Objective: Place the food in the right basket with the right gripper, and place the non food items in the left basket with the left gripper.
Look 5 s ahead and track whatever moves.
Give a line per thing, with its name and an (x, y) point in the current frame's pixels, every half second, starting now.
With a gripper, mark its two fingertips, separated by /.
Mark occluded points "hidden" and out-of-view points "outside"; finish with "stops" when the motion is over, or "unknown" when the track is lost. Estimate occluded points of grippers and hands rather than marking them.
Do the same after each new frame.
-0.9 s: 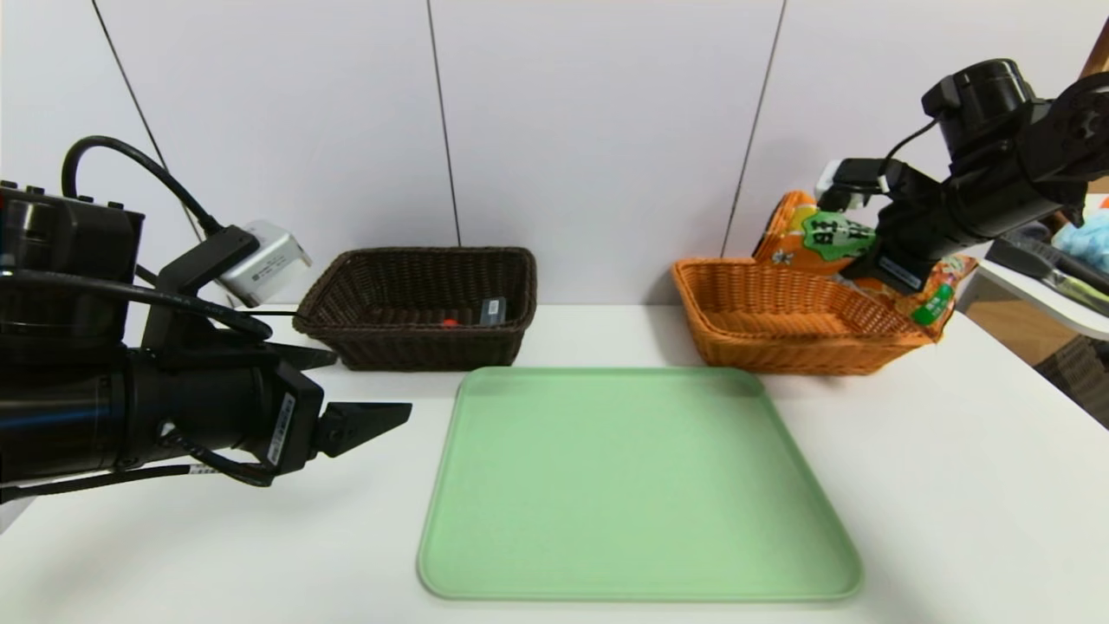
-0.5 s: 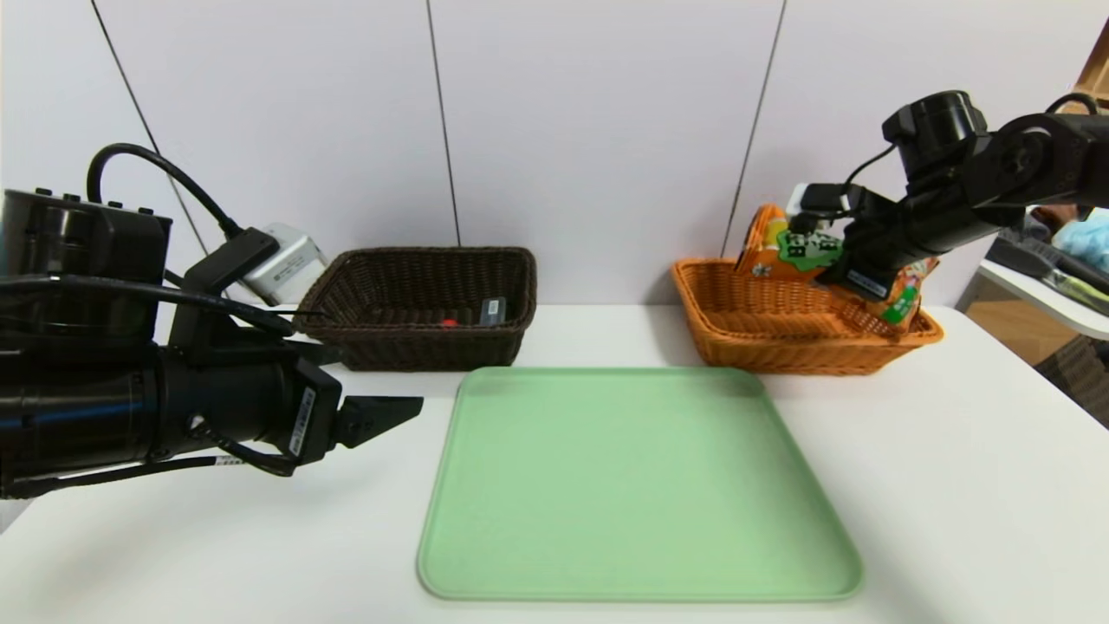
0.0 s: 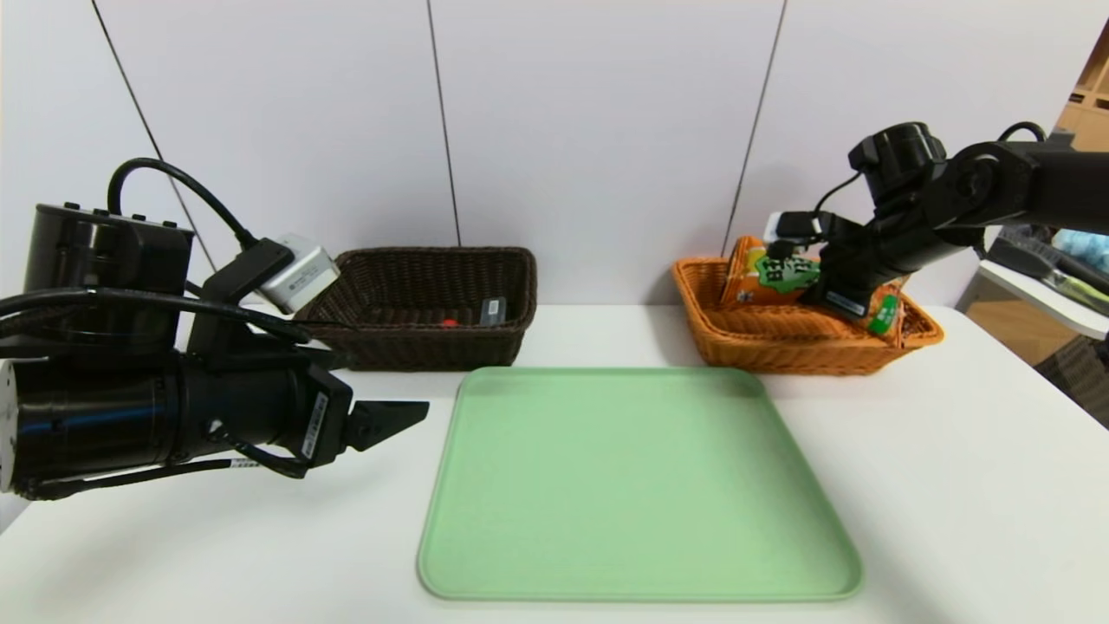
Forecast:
orange and green snack bag: (814, 288) (806, 291) (800, 290) (794, 281) (788, 279) (787, 288) (786, 290) (782, 293) (778, 297) stops
robot's left gripper: (354, 362)/(423, 404) (360, 367)/(429, 407) (363, 364)/(433, 403) (365, 361)/(434, 400) (364, 364)/(433, 402) (365, 363)/(434, 401) (365, 362)/(434, 400) (364, 361)/(434, 400) (359, 351)/(430, 387) (330, 328)/(405, 362) (240, 327)/(327, 366)
robot's right gripper: (805, 294)/(809, 281) (797, 293)/(800, 280) (793, 292)/(796, 280) (791, 283)/(794, 270) (784, 279)/(788, 267) (783, 288)/(786, 276) (783, 288)/(787, 276) (781, 299)/(792, 262) (776, 294)/(798, 242) (800, 272)/(847, 221) (887, 286)/(972, 247)

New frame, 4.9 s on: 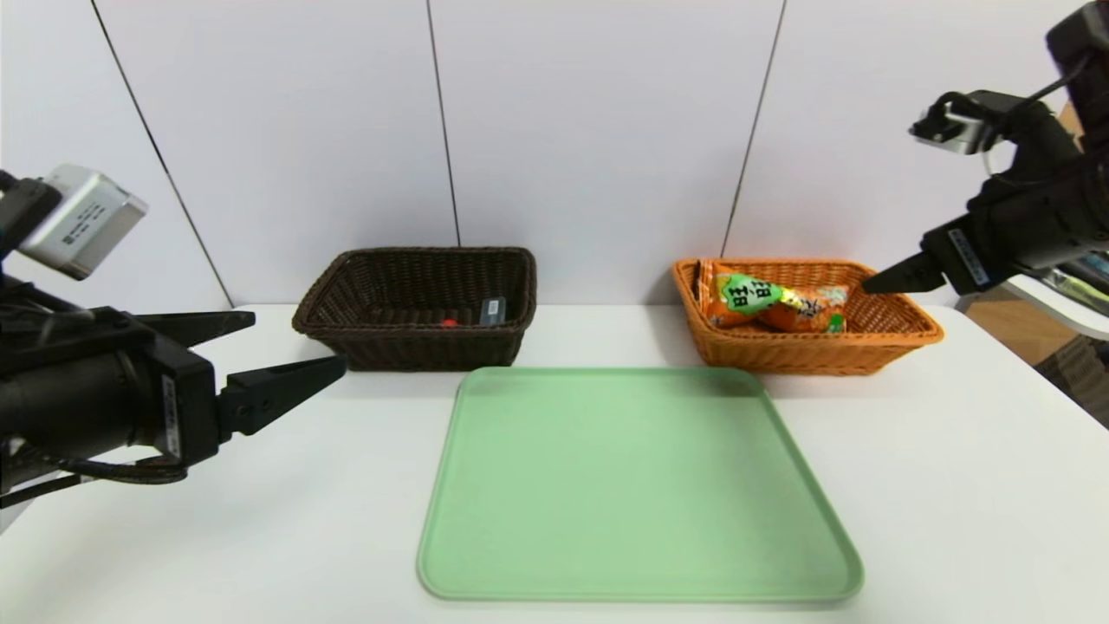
robot's left gripper: (253, 322)/(339, 359) (141, 375)/(237, 426) (36, 447)/(149, 510) outside/(88, 587) outside outside outside outside stops
robot's right gripper: (870, 281)/(949, 241) (1047, 337)/outside outside outside outside outside outside outside outside outside outside

